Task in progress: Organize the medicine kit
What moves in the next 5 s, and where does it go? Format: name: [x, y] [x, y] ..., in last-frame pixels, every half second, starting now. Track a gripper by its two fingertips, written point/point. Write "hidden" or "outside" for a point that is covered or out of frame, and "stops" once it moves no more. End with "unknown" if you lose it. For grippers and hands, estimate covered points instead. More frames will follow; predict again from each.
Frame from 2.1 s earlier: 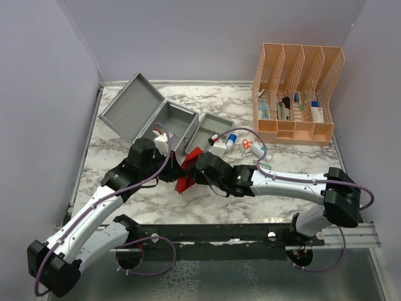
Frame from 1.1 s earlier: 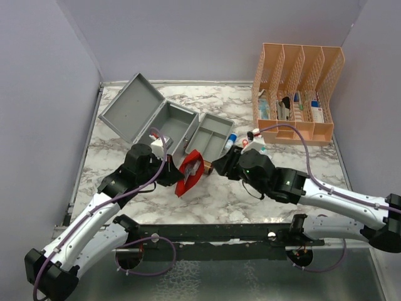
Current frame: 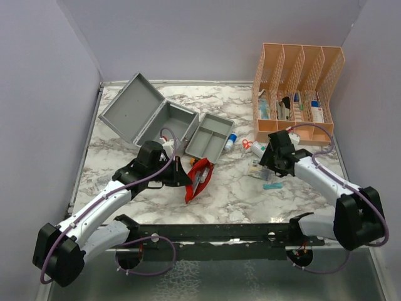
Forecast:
red zip pouch: [199, 179] [199, 178] [198, 177] [198, 177] [198, 176] [198, 176] [198, 176] [198, 176] [198, 176] [196, 176] [190, 169]
clear printed bandage packet: [260, 170] [256, 172] [239, 186] [239, 186] [238, 189] [233, 191] [231, 189] [228, 188] [227, 187] [224, 186] [224, 175]
robot's left gripper: [192, 182]/[192, 182] [191, 181]/[191, 181] [191, 180]/[191, 180] [191, 180]/[191, 180] [191, 179]/[191, 179] [190, 179]/[190, 179] [190, 179]/[190, 179] [190, 179]/[190, 179] [190, 179]/[190, 179] [188, 179]/[188, 179] [185, 174]/[186, 174]
robot's right gripper: [263, 163]/[276, 169] [258, 172]/[263, 174] [244, 177]/[253, 182] [244, 173]/[253, 175] [241, 179]/[250, 182] [238, 191]/[247, 194] [238, 186]/[246, 186] [236, 187]/[243, 187] [235, 188]/[240, 188] [231, 188]/[232, 188] [231, 175]/[231, 175]

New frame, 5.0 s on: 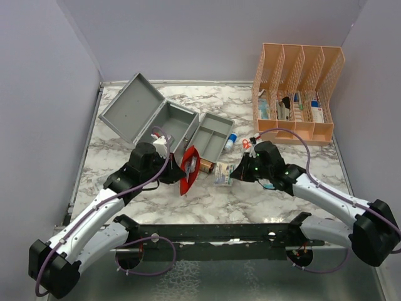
red zip pouch: [190, 169] [190, 172] [191, 174] [192, 176] [192, 176] [192, 177] [192, 177] [191, 178] [194, 177] [198, 176] [199, 179]
clear printed bandage packet: [224, 174] [219, 166] [202, 176] [197, 177] [195, 178] [194, 179] [193, 179] [193, 179] [195, 178] [198, 176] [199, 179]
robot's left gripper: [185, 174]/[186, 174] [186, 176]/[186, 176] [189, 176]/[189, 176] [190, 178]/[190, 178] [190, 178]/[190, 178] [190, 178]/[190, 178] [190, 178]/[190, 178] [190, 178]/[190, 178] [190, 179]/[190, 179] [191, 178]/[192, 178] [192, 181]/[192, 181]
robot's right gripper: [231, 176]/[231, 176] [226, 169]/[226, 169] [206, 177]/[207, 178] [199, 176]/[200, 176] [191, 176]/[192, 176] [191, 177]/[196, 179] [192, 177]/[195, 178] [191, 175]/[192, 175] [196, 171]/[200, 172] [212, 180]/[220, 182] [209, 182]/[214, 182]

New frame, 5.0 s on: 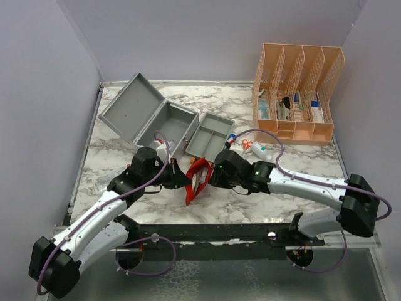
red zip pouch: [199, 179] [199, 179] [200, 181] [198, 183] [195, 186] [194, 186] [193, 185] [195, 188] stops
clear printed bandage packet: [199, 179] [199, 179] [201, 179] [199, 181] [196, 184] [195, 184] [195, 183] [197, 186] stops
small teal sachet: hidden hidden hidden [273, 186] [273, 186] [272, 185] [267, 183] [251, 179] [226, 179] [199, 187] [197, 187]
robot's left gripper: [192, 181]/[192, 181] [193, 182]/[194, 182] [196, 185]/[197, 185] [196, 185]/[196, 185] [189, 186]/[189, 186] [188, 189]/[188, 189] [187, 182]/[188, 182] [191, 191]/[191, 191] stops
robot's right gripper: [209, 182]/[214, 182] [206, 180]/[214, 180] [235, 172]/[243, 173] [259, 169]/[269, 173] [270, 178]/[278, 184] [271, 183]/[276, 186] [268, 179]/[270, 180] [254, 174]/[255, 175] [222, 171]/[223, 171] [199, 183]/[200, 184] [195, 182]/[196, 183]

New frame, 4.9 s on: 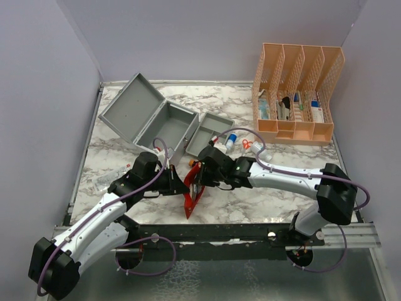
small teal sachet: [197, 187] [196, 187] [195, 186] [197, 183] [202, 184] stops
orange-handled scissors: [246, 147] [246, 147] [246, 147] hidden hidden [246, 147] [246, 147] [245, 149] [241, 155] [240, 172] [236, 172]
robot's left gripper: [189, 190]/[189, 190] [189, 190]/[189, 190] [189, 189]/[189, 189] [189, 187]/[189, 187] [195, 188]/[195, 188] [196, 189]/[196, 189] [195, 190]/[195, 190] [195, 190]/[195, 190] [196, 190]/[196, 190] [197, 188]/[197, 188] [201, 184]/[201, 184]
robot's right gripper: [195, 182]/[196, 182] [195, 178]/[197, 178] [193, 174]/[199, 175] [219, 168]/[225, 169] [247, 156]/[252, 158] [240, 138]/[242, 139] [245, 139]/[248, 140] [241, 142]/[243, 142] [239, 150]/[239, 150] [240, 168]/[241, 168] [238, 167]/[238, 167]

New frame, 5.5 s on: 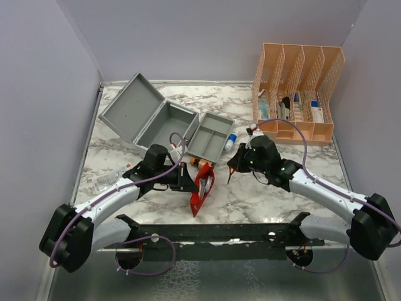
red zip pouch: [202, 188] [200, 187] [200, 187] [200, 187] [200, 187] [200, 187] [200, 187] [201, 190] [209, 193] [218, 185] [223, 179]
clear printed bandage packet: [203, 186] [201, 186] [200, 186] [200, 186] [200, 186] [200, 186] [200, 186] [202, 189] [210, 191] [220, 183] [226, 178]
orange-handled scissors: [231, 172] [212, 180] [204, 180] [202, 186] [202, 190] [203, 189] [204, 188] [204, 190] [212, 192] [223, 185] [228, 179]
robot's left gripper: [199, 190]/[199, 190] [196, 188]/[196, 188] [196, 187]/[196, 187] [196, 187]/[196, 187] [196, 187]/[196, 187] [196, 187]/[196, 187] [196, 188]/[196, 188] [197, 190]/[197, 190] [194, 189]/[199, 192] [187, 182]/[194, 186] [187, 179]/[193, 181]
robot's right gripper: [228, 163]/[228, 163] [209, 168]/[210, 167] [195, 168]/[195, 168] [201, 179]/[201, 179] [198, 180]/[199, 180] [200, 176]/[204, 175] [209, 172]/[217, 171] [210, 173]/[213, 173] [223, 178]/[224, 178] [235, 176]/[236, 176] [242, 167]/[243, 168]

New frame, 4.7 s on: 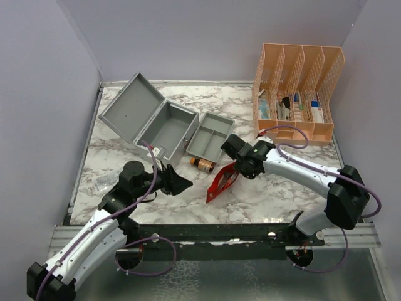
robot's left gripper: [186, 179]/[192, 182] [189, 182]/[195, 185] [199, 184]/[206, 191] [207, 189]/[212, 199] [208, 195]/[212, 201] [205, 191]/[211, 199] [206, 193]/[211, 200] [210, 195]/[211, 196] [209, 198]/[211, 203] [211, 197]/[212, 200] [211, 198]/[213, 203]

